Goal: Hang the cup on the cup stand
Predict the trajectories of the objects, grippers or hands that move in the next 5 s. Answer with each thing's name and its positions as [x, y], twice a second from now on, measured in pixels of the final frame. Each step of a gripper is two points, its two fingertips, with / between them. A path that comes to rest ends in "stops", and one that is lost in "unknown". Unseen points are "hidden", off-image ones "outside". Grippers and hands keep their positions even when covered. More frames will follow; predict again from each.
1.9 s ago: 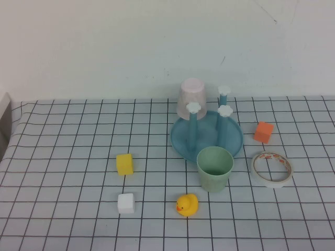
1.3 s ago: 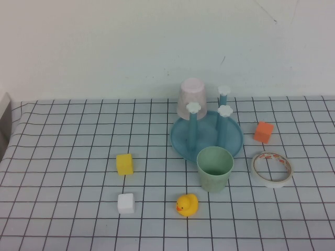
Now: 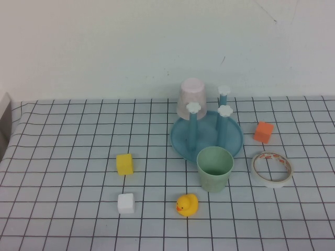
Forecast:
robot's left gripper: outside outside outside outside outside outside [22, 235]/[22, 235] [22, 235]/[22, 235] [24, 232]/[24, 232] [24, 230]/[24, 230] [23, 227]/[23, 227]
robot's right gripper: outside outside outside outside outside outside outside [313, 205]/[324, 206] [231, 150]/[251, 144] [226, 162]/[245, 158] [223, 163]/[240, 160]

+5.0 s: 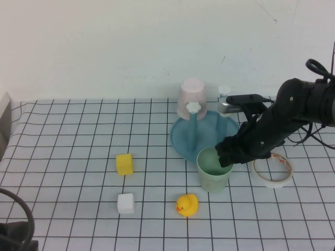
green plastic cup: [215, 168] [214, 171] [180, 118] [147, 59] [139, 49] [131, 62] [119, 61] [138, 54] [188, 72] [210, 108] [233, 135]
robot's left gripper: [23, 227]/[23, 227] [23, 227]/[23, 227] [35, 216]/[35, 216] outside outside [68, 122]/[68, 122] [86, 97]/[86, 96] [133, 111]/[115, 78] [135, 115]/[119, 82] [138, 125]/[128, 93] [147, 131]/[138, 100]
robot's right gripper: [223, 163]/[240, 160] [227, 166]/[228, 166] [197, 130]/[198, 130] [160, 42]/[160, 42] [156, 46]/[156, 46] [148, 53]/[148, 53] [134, 56]/[134, 56] [155, 42]/[156, 42] [207, 75]/[208, 75] [242, 122]/[243, 122] [240, 131]/[241, 130]

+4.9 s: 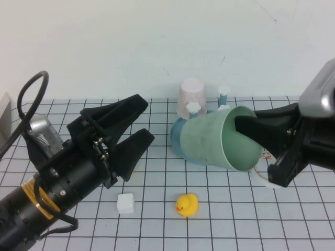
green plastic cup: [221, 139] [283, 121] [219, 115] [186, 111] [154, 108] [149, 117] [145, 126] [140, 135] [144, 136] [156, 110] [171, 81]
robot's left gripper: [147, 131]/[137, 100] [148, 131]/[137, 99] [157, 142]/[146, 108] [151, 135]/[137, 100] [145, 130]/[127, 93] [143, 132]/[126, 96] [136, 131]/[123, 98] [137, 133]/[127, 105] [136, 131]/[130, 106] [145, 97]/[145, 78] [166, 59]/[174, 47]
robot's right gripper: [238, 124]/[239, 123] [292, 104]/[293, 103] [237, 100]/[238, 99] [202, 107]/[203, 106] [169, 97]/[170, 96] [150, 117]/[151, 115] [161, 113]/[161, 112] [156, 121]/[156, 120] [153, 124]/[156, 119] [156, 119]/[174, 89] [194, 163]/[210, 128]

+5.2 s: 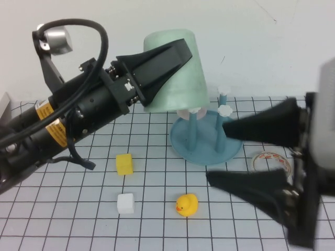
green plastic cup: [175, 72] [173, 63] [174, 65] [178, 70] [182, 73] [174, 64] [160, 47] [170, 43] [196, 58] [212, 64] [221, 70]
robot's left gripper: [169, 53]/[180, 46] [168, 47]/[177, 35] [167, 52]/[176, 37] [169, 60]/[180, 47] [166, 56]/[176, 41] [157, 44]/[173, 39] [143, 30]/[170, 37] [150, 23]/[177, 30] [209, 48]/[233, 55] [205, 52]/[229, 58] [210, 53]/[233, 60]
robot's right gripper: [210, 174]/[224, 133] [186, 152]/[187, 151] [187, 118]/[187, 118] [199, 96]/[199, 95] [209, 84]/[209, 84] [252, 141]/[252, 140] [285, 208]/[285, 207] [312, 206]/[312, 206] [331, 208]/[331, 208] stops

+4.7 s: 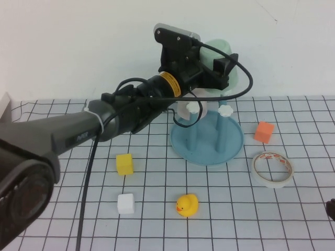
green plastic cup: [219, 67] [222, 71] [226, 76] [228, 77] [229, 78] [225, 92] [222, 103] stops
robot's left gripper: [206, 49]/[230, 54] [216, 59]/[239, 67] [217, 58]/[240, 68] [221, 61]/[244, 72] [221, 61]/[244, 72] [217, 68]/[241, 80] [215, 69]/[239, 79] [206, 9]/[206, 9] outside outside outside

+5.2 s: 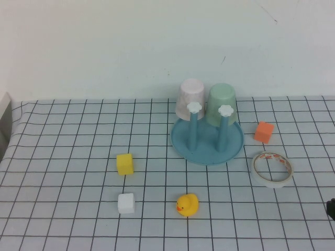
robot's left gripper: outside [18, 238]/[18, 238] outside outside outside stops
robot's right gripper: [332, 208]/[332, 208] [332, 208]/[332, 208] [332, 208]/[332, 208] [332, 208]/[332, 208] [332, 208]/[332, 208] [332, 208]/[332, 208] [332, 208]/[332, 208] [332, 208]/[332, 208] [332, 208]/[332, 208] outside outside

